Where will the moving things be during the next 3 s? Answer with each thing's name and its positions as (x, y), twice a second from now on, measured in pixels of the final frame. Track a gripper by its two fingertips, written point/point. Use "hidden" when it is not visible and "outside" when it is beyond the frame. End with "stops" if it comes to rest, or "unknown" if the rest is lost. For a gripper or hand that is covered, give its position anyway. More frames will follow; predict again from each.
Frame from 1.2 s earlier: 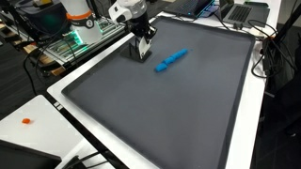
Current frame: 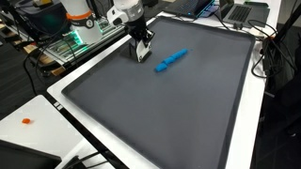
gripper: (146, 46)/(146, 46) (146, 46)/(147, 47) (143, 46)/(149, 47) (136, 41)/(152, 42) (130, 27)/(151, 26) (135, 12)/(157, 7) (145, 6)/outside

